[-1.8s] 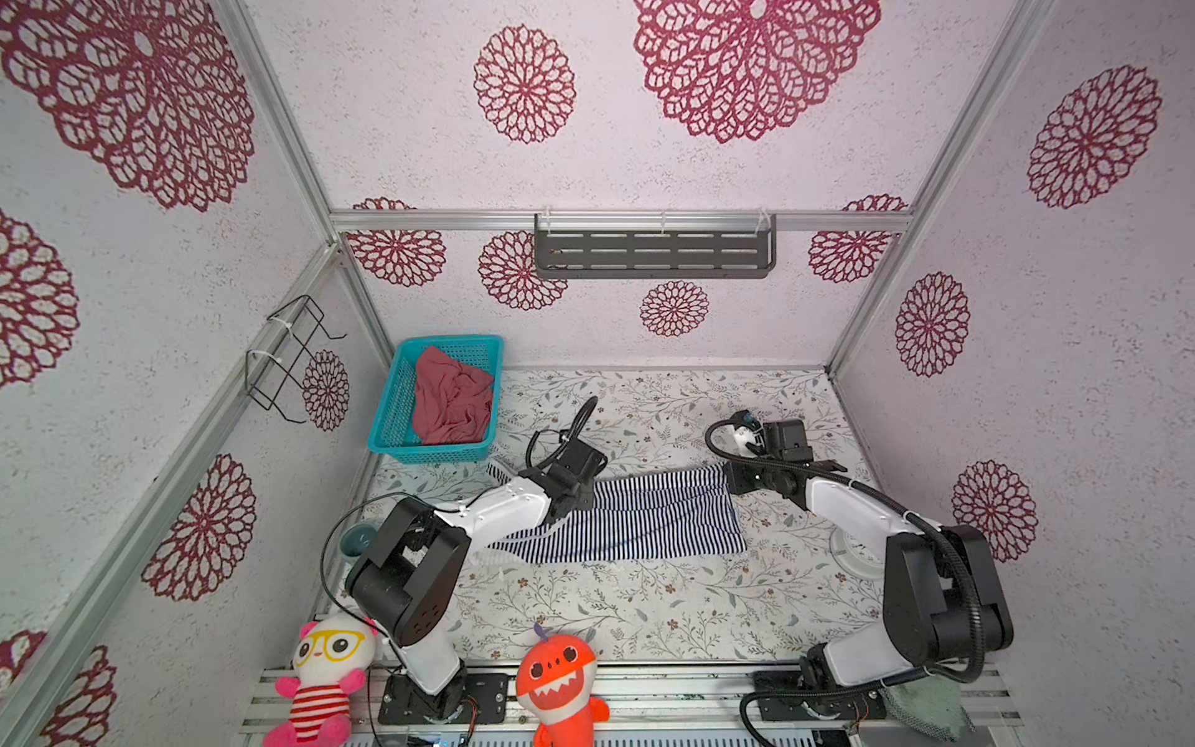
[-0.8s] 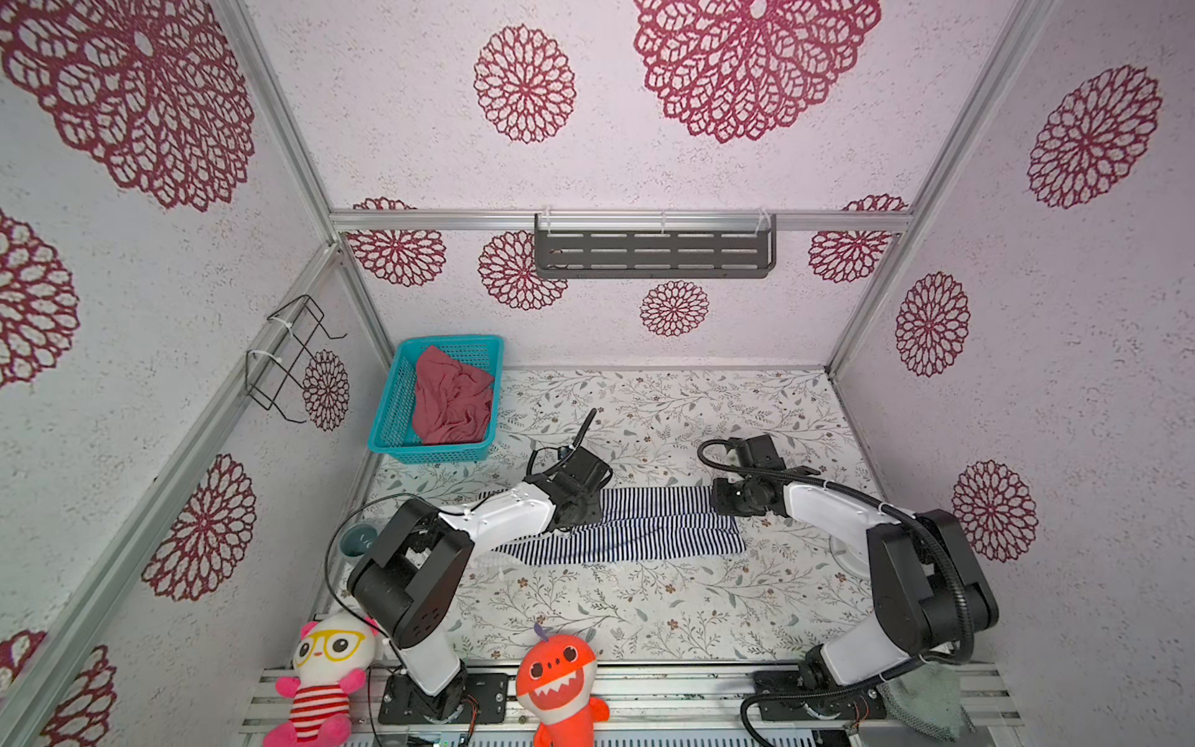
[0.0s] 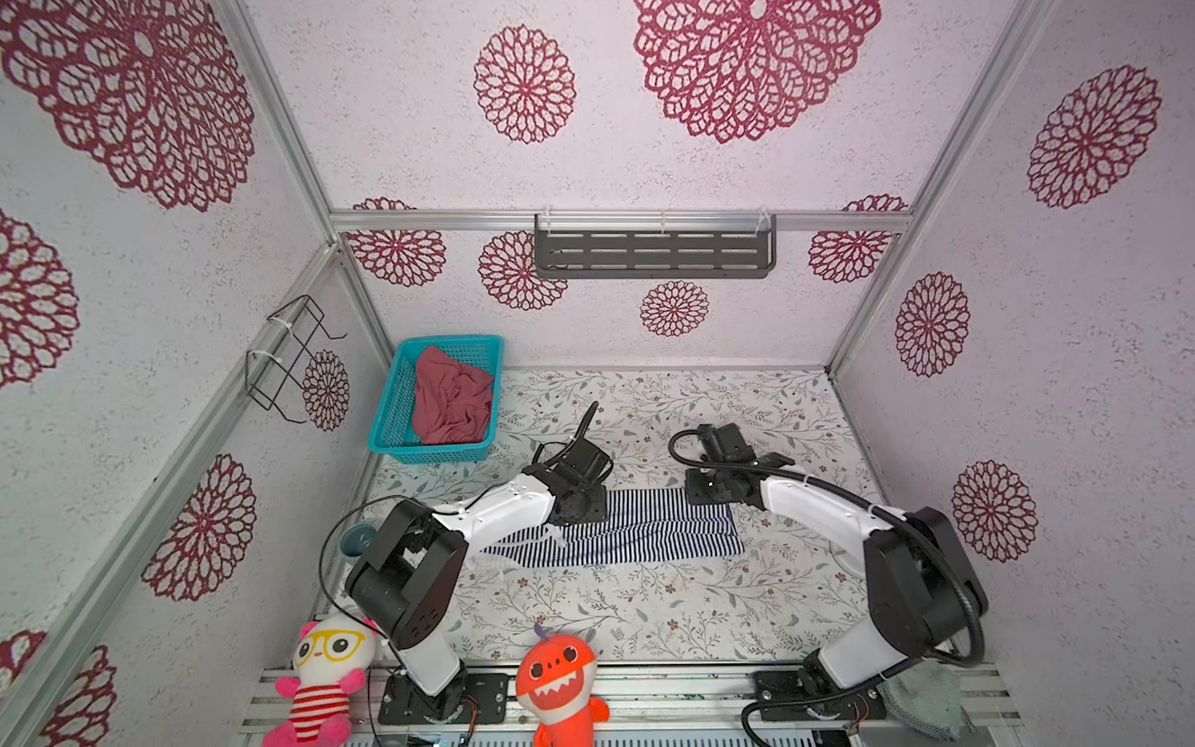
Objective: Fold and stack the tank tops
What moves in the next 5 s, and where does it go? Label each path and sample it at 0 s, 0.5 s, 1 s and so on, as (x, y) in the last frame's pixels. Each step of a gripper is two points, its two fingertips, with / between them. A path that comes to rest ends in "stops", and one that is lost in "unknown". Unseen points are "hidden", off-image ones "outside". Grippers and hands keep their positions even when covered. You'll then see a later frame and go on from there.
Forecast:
navy and white striped tank top: (618, 527) (618, 527) (616, 527) (625, 525) (667, 519) (665, 511) (643, 500) (634, 494) (620, 493) stops
robot's left gripper: (574, 512)/(602, 509) (562, 532)/(590, 527) (556, 528)/(584, 524) (571, 519)/(599, 516) (616, 464)/(648, 468) (597, 463)/(621, 459) (613, 419)/(639, 414) (582, 423)/(607, 418) (610, 435)/(632, 430) (575, 462)/(606, 456) (574, 574)/(598, 561)
robot's right gripper: (690, 490)/(697, 490) (707, 548)/(713, 548) (700, 502)/(707, 502) (725, 549)/(733, 550) (718, 519)/(749, 519) (721, 543)/(729, 542) (622, 546)/(647, 546) (664, 545)/(678, 546) (635, 562)/(654, 563) (655, 562)/(677, 566) (658, 577)/(678, 582)

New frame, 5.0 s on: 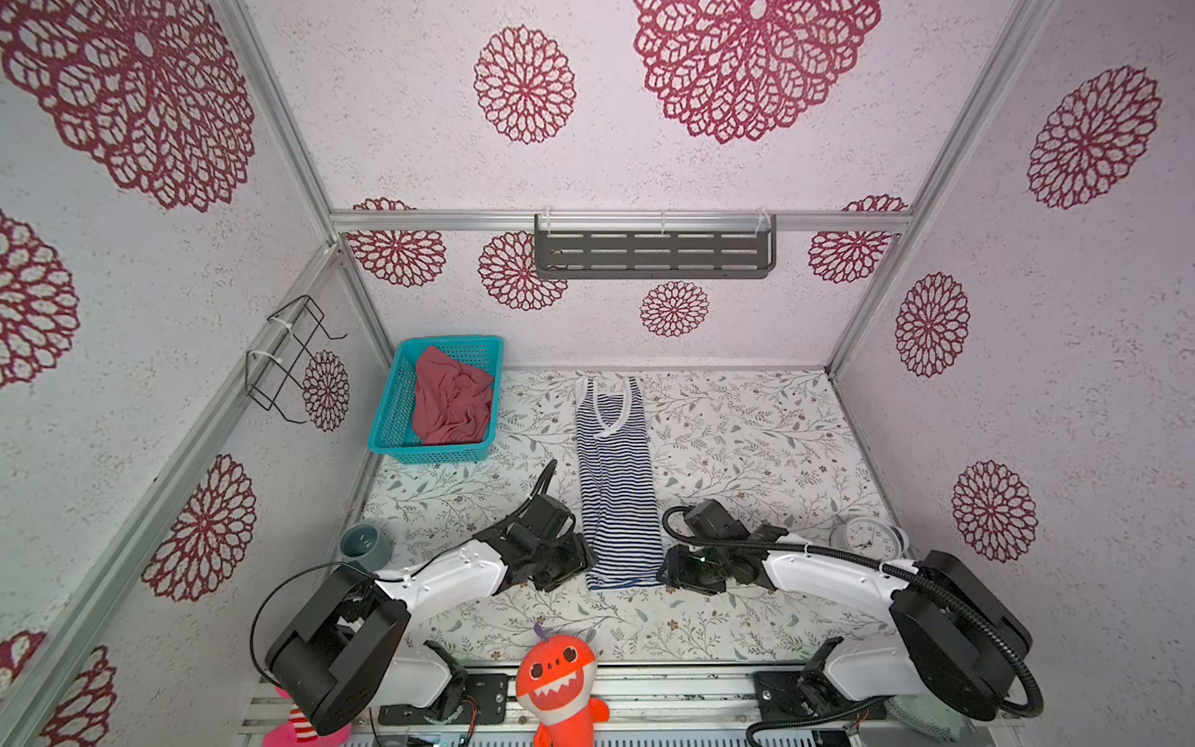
navy and white striped tank top: (618, 489) (617, 489) (615, 489) (612, 482) (609, 461) (609, 454) (611, 450) (611, 470) (612, 489) (612, 509) (612, 517)
robot's left gripper: (574, 574)/(598, 561) (590, 592)/(604, 580) (596, 588)/(598, 587) (584, 567)/(585, 567) (577, 515)/(578, 515) (581, 470)/(582, 470) (560, 418)/(582, 413) (581, 484)/(598, 480) (587, 534)/(604, 529) (563, 521)/(584, 515) (573, 523)/(588, 519)
robot's right gripper: (658, 577)/(678, 582) (657, 576)/(676, 581) (658, 580)/(661, 581) (651, 559)/(653, 559) (641, 496)/(642, 496) (641, 456)/(642, 456) (649, 417)/(672, 417) (627, 469)/(636, 468) (632, 530)/(639, 530) (643, 510)/(657, 510) (636, 515)/(645, 514)

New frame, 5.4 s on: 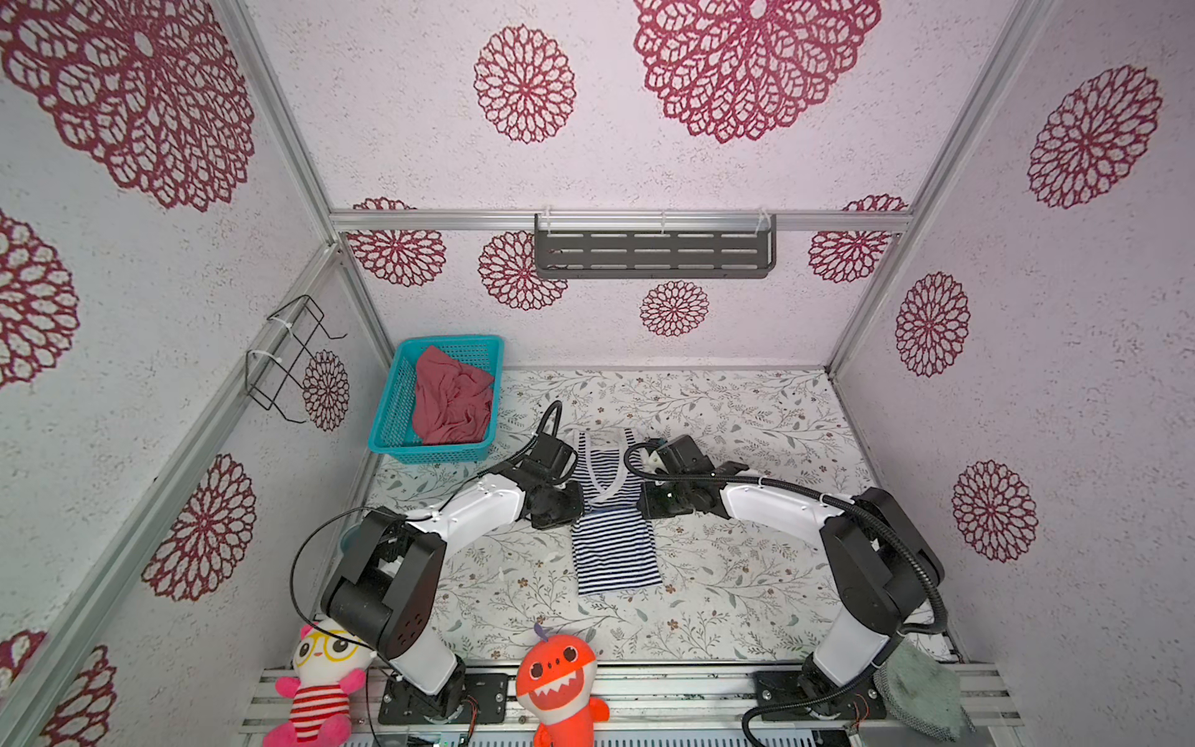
navy and white striped tank top: (612, 517) (611, 500) (609, 486) (609, 486) (609, 484) (609, 484) (609, 484) (609, 484) (613, 488) (618, 493) (615, 484)
robot's left gripper: (579, 516)/(580, 516) (574, 495)/(574, 495) (556, 468)/(574, 463) (577, 505)/(592, 499) (553, 498)/(577, 489) (556, 567)/(579, 550) (565, 561)/(576, 550) (576, 547)/(577, 547) (581, 531)/(582, 531) (574, 490)/(575, 490) (576, 447)/(577, 446)
robot's right gripper: (639, 506)/(640, 506) (638, 488)/(639, 488) (635, 471)/(655, 467) (630, 498)/(635, 499) (660, 500)/(678, 503) (647, 546)/(667, 553) (639, 544)/(652, 550) (647, 548)/(649, 549) (656, 537)/(657, 537) (662, 504)/(663, 504) (660, 462)/(661, 462)

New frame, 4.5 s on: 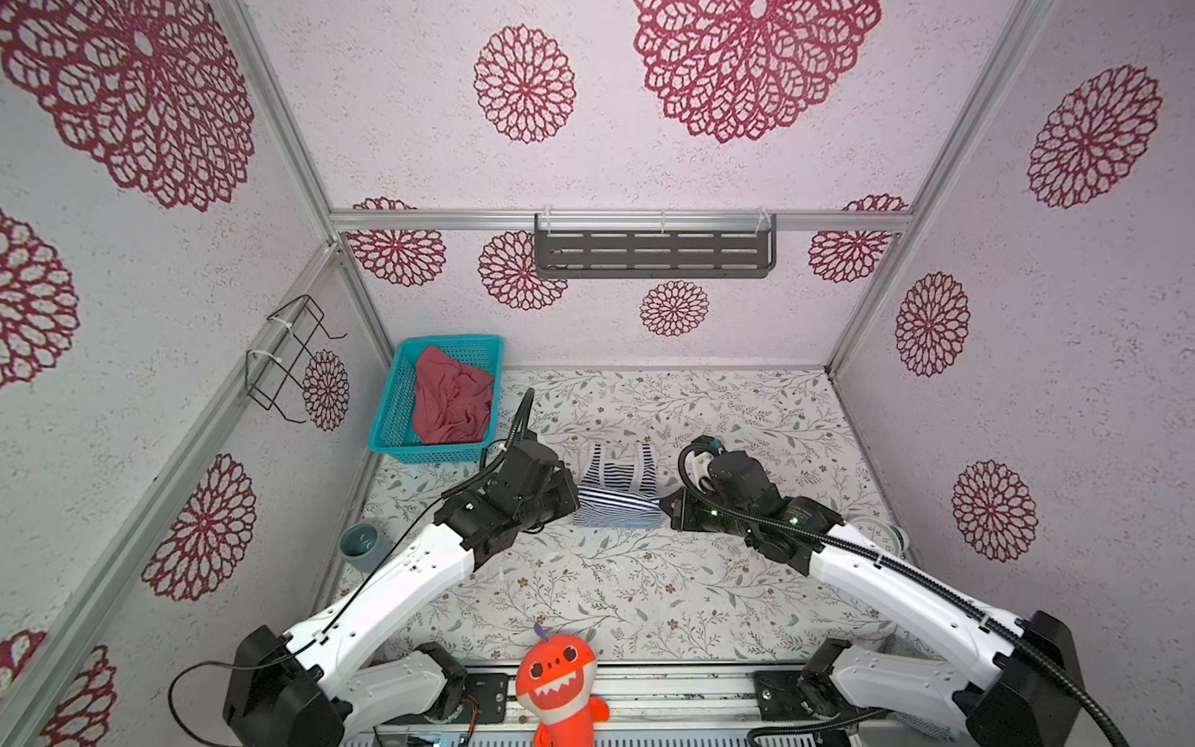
navy and white striped tank top: (618, 493) (615, 484) (613, 473) (612, 472) (611, 473) (609, 474) (616, 476) (620, 476) (624, 473) (656, 456) (695, 436)
robot's left gripper: (574, 490)/(575, 490) (576, 447)/(577, 446) (580, 431)/(580, 431) (562, 418)/(582, 410) (577, 477)/(595, 468) (570, 470)/(588, 461) (559, 485)/(578, 476) (569, 483)/(586, 475) (586, 480)/(604, 472) (527, 441)/(556, 430) (498, 460)/(530, 448)
robot's right gripper: (662, 504)/(663, 504) (660, 462)/(661, 462) (654, 447)/(655, 447) (659, 431)/(675, 433) (635, 485)/(642, 487) (624, 473)/(630, 473) (647, 506)/(657, 509) (650, 466)/(669, 468) (646, 475)/(653, 476) (683, 463)/(685, 463) (754, 427)/(756, 428)

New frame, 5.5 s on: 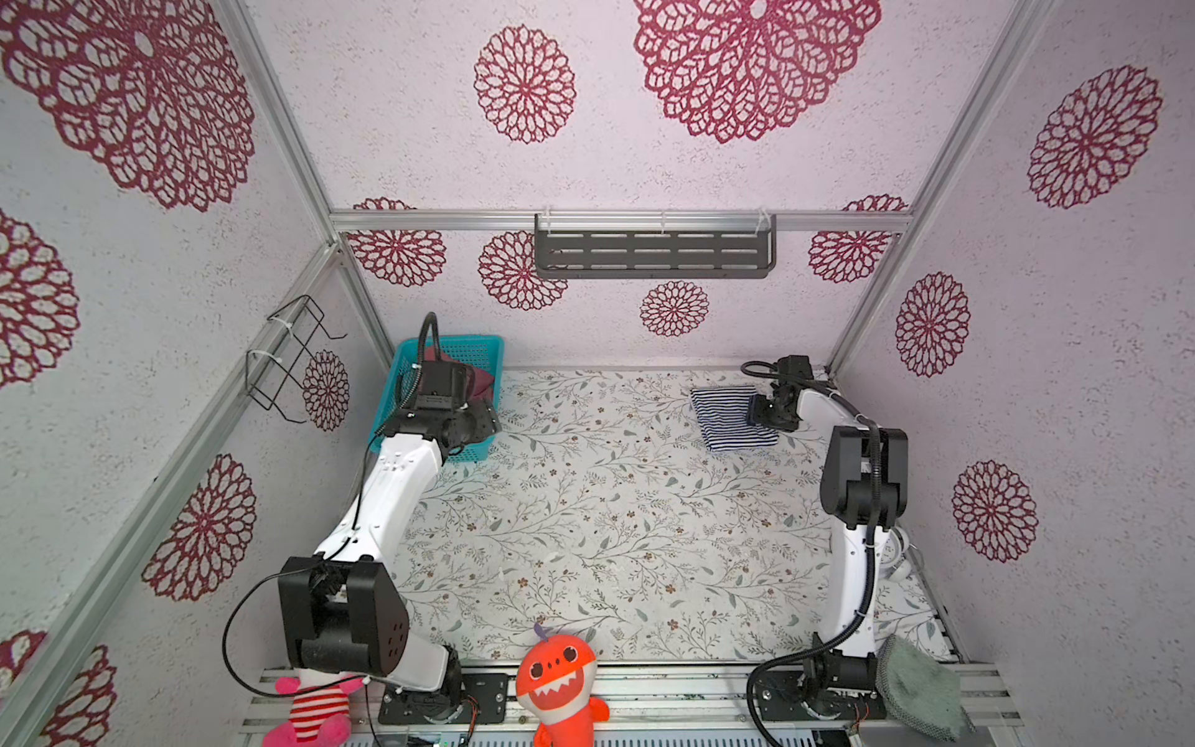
dusty red tank top: (450, 398) (450, 398) (451, 398) (454, 398) (452, 397) (462, 403) (542, 449) (590, 476) (590, 476) (592, 473) (584, 445)
robot's left gripper: (456, 430)/(490, 417) (417, 415)/(448, 401) (415, 427)/(440, 413) (433, 421)/(438, 417) (435, 416)/(439, 414) (457, 352)/(463, 350) (566, 416)/(583, 414) (562, 460)/(579, 458) (528, 542)/(555, 530) (550, 533)/(559, 528) (526, 422)/(527, 422)
robot's right gripper: (748, 415)/(773, 420) (745, 424)/(777, 429) (744, 465)/(788, 470) (756, 477)/(797, 485) (763, 485)/(796, 492) (761, 486)/(789, 492) (756, 485)/(784, 491) (712, 496)/(733, 498) (627, 502)/(653, 502) (612, 505)/(625, 505) (640, 427)/(642, 427)

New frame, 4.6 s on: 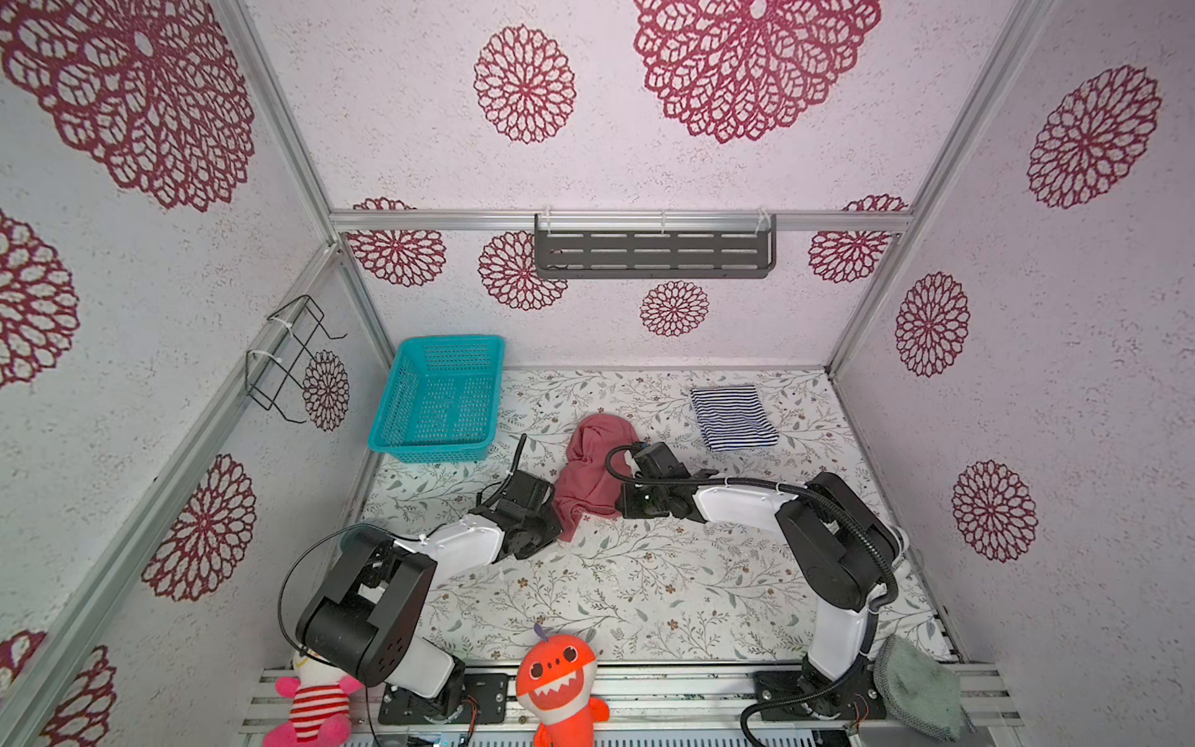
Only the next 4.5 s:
dusty red tank top: (592, 472) (583, 441) (607, 448) (601, 485) (591, 470) (588, 470) (591, 471) (570, 472) (586, 482) (602, 491)
robot's left gripper: (553, 532)/(554, 531) (519, 404)/(519, 404) (511, 359)/(511, 359) (534, 394)/(534, 394) (538, 354)/(558, 348) (524, 481)/(550, 473) (562, 512)/(565, 510) (524, 401)/(525, 401) (526, 464)/(564, 464) (528, 527)/(556, 521)
robot's right gripper: (616, 504)/(622, 504) (647, 412)/(649, 412) (675, 373)/(676, 372) (656, 417)/(677, 412) (659, 523)/(684, 511) (640, 535)/(661, 526) (647, 528)/(649, 528) (666, 472)/(667, 472) (691, 521)/(694, 521) (692, 520)/(697, 520)

